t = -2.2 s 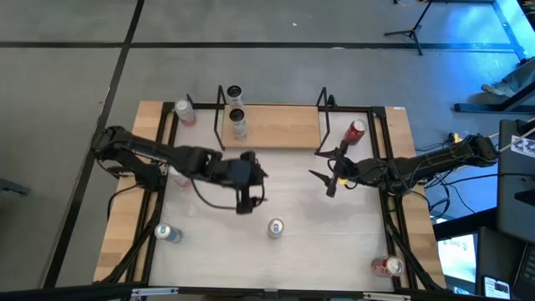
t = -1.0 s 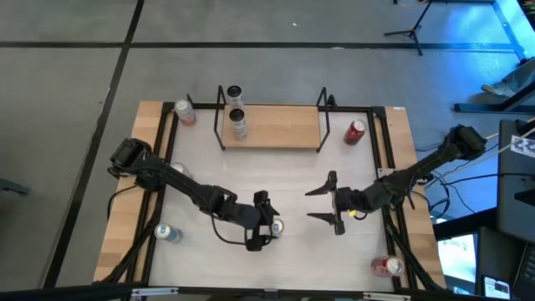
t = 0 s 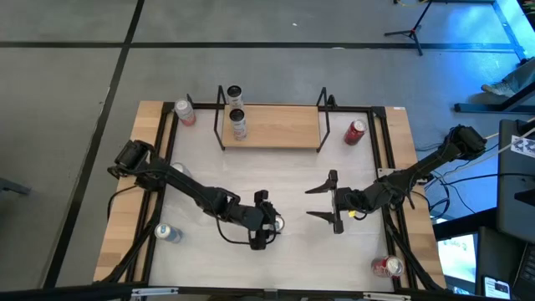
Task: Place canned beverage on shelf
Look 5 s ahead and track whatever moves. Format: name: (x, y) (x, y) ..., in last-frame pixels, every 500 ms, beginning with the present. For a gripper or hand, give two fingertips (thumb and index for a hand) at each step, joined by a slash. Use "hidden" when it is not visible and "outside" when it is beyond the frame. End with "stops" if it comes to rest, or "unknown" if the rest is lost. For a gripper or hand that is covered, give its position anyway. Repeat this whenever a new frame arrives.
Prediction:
silver slim can: (275, 226) (273, 203) (274, 186) (277, 193) stops
robot's left gripper: (280, 216)/(280, 230) (275, 190)/(282, 201) (274, 176)/(282, 186) (279, 180)/(287, 194) (272, 178)/(279, 192) (248, 177)/(256, 192) (254, 165)/(263, 177) (264, 175)/(270, 189) (264, 183)/(269, 197) (261, 164)/(269, 177) (270, 175)/(275, 189)
robot's right gripper: (306, 212)/(305, 193) (306, 212)/(305, 193) (306, 212)/(305, 193) (306, 212)/(305, 193) (306, 212)/(305, 193) (296, 218)/(295, 201) (282, 220)/(282, 203) (277, 217)/(277, 201) (280, 212)/(281, 197) stops

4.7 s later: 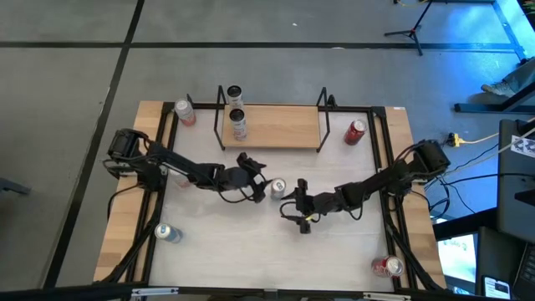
robot's left gripper: (267, 167)/(274, 180) (270, 177)/(274, 191) (270, 187)/(273, 202) (269, 192)/(271, 207) (269, 192)/(273, 206) (267, 182)/(273, 195) (265, 183)/(271, 197) (269, 190)/(271, 206) (277, 179)/(279, 195) (281, 179)/(283, 194) (282, 181)/(283, 197)
robot's right gripper: (280, 216)/(280, 200) (282, 212)/(283, 197) (289, 207)/(291, 192) (288, 207)/(289, 192) (288, 184)/(295, 170) (285, 189)/(291, 175) (287, 195)/(292, 181) (290, 197)/(295, 183) (304, 190)/(310, 175) (310, 180)/(318, 165) (309, 181)/(317, 166)

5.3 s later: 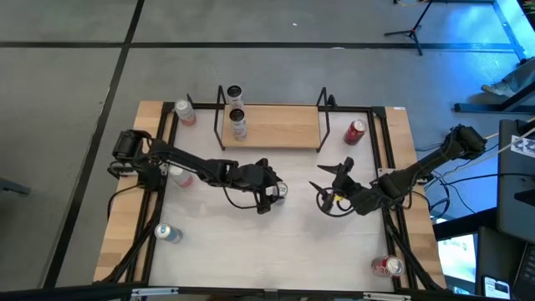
silver slim can: (280, 193) (278, 167) (275, 140) (267, 110) (263, 103) (278, 139) (278, 175) (273, 186) stops
robot's left gripper: (282, 182)/(284, 197) (280, 183)/(280, 194) (281, 138)/(284, 150) (269, 101)/(274, 110) (266, 94)/(271, 104) (282, 129)/(282, 140) (281, 166)/(282, 177) (277, 177)/(277, 189) (277, 178)/(277, 195) (265, 177)/(265, 194) (261, 178)/(262, 195)
robot's right gripper: (309, 181)/(317, 166) (309, 180)/(317, 165) (312, 168)/(323, 154) (318, 158)/(331, 146) (314, 146)/(327, 135) (296, 160)/(302, 144) (289, 178)/(293, 163) (283, 190)/(284, 174) (282, 189)/(284, 174) (280, 187)/(282, 172) (271, 198)/(272, 177)

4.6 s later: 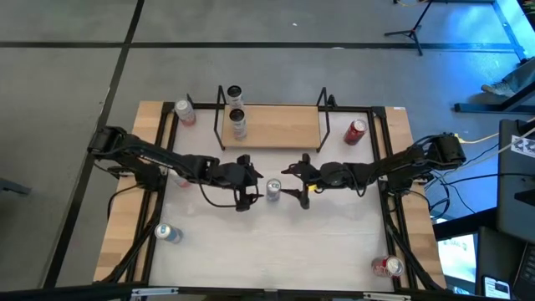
silver slim can: (273, 189) (273, 189) (274, 188) (270, 140) (267, 105) (257, 109) stops
human hand: outside outside outside outside (283, 299)/(288, 289) (274, 289)/(276, 276) (273, 286)/(276, 273) (275, 284)/(277, 271) (277, 283)/(280, 270) (279, 283)/(283, 271) outside
robot's left gripper: (263, 177)/(264, 194) (260, 178)/(261, 195) (256, 186)/(256, 203) (244, 201)/(243, 217) (242, 200)/(240, 217) (242, 199)/(241, 216) (243, 199)/(241, 215) (243, 199)/(241, 215) (243, 198)/(242, 215) (243, 198)/(242, 215) (249, 196)/(248, 214)
robot's right gripper: (279, 190)/(281, 173) (269, 198)/(270, 178) (268, 190)/(269, 177) (262, 139)/(266, 126) (259, 105)/(263, 94) (250, 106)/(254, 95) (250, 107)/(254, 97) (250, 108)/(255, 97) (250, 108)/(256, 94) (258, 99)/(265, 82) (267, 139)/(267, 120)

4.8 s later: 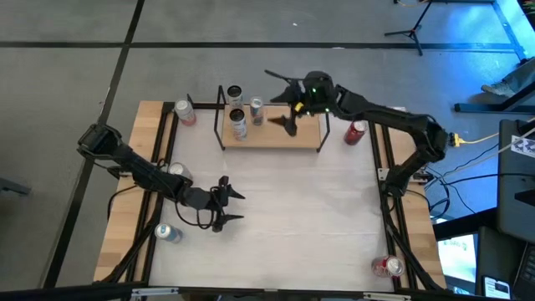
blue and silver can: (169, 233) hidden hidden hidden hidden hidden hidden hidden hidden (249, 201) (250, 199)
robot's left gripper: (246, 199)/(245, 216) (231, 190)/(232, 209) (188, 205)/(192, 223) (164, 218)/(177, 229) (156, 226)/(172, 233) (157, 228)/(173, 235) (162, 226)/(175, 235) (180, 218)/(187, 228) (216, 197)/(220, 209) (245, 187)/(246, 199) (250, 192)/(251, 204)
robot's right gripper: (268, 119)/(271, 102) (266, 161)/(264, 142) (262, 187)/(256, 165) (261, 193)/(255, 172) (262, 198)/(255, 178) (262, 198)/(255, 177) (262, 198)/(255, 177) (273, 198)/(265, 178) (290, 200)/(286, 179) (292, 204)/(288, 184) (293, 205)/(288, 185)

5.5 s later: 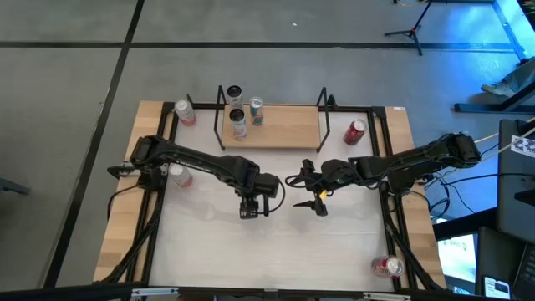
blue and silver can: (250, 199) hidden (250, 199) (250, 199) (250, 199) (250, 198) (250, 197) (258, 180) (265, 146) (265, 129) (261, 124)
robot's left gripper: (251, 187)/(253, 204) (244, 183)/(245, 201) (217, 195)/(221, 213) (228, 201)/(231, 218) (235, 192)/(238, 207) (235, 190)/(239, 205) (235, 190)/(239, 205) (234, 199)/(236, 214) (233, 204)/(234, 220) (233, 201)/(235, 217) (233, 200)/(235, 216)
robot's right gripper: (293, 205)/(288, 186) (292, 205)/(289, 186) (279, 205)/(276, 186) (266, 204)/(264, 185) (256, 199)/(257, 180) (247, 203)/(247, 184) (243, 200)/(243, 187) (250, 188)/(251, 174) (257, 147)/(261, 135) (258, 128)/(263, 117) (253, 122)/(258, 113)

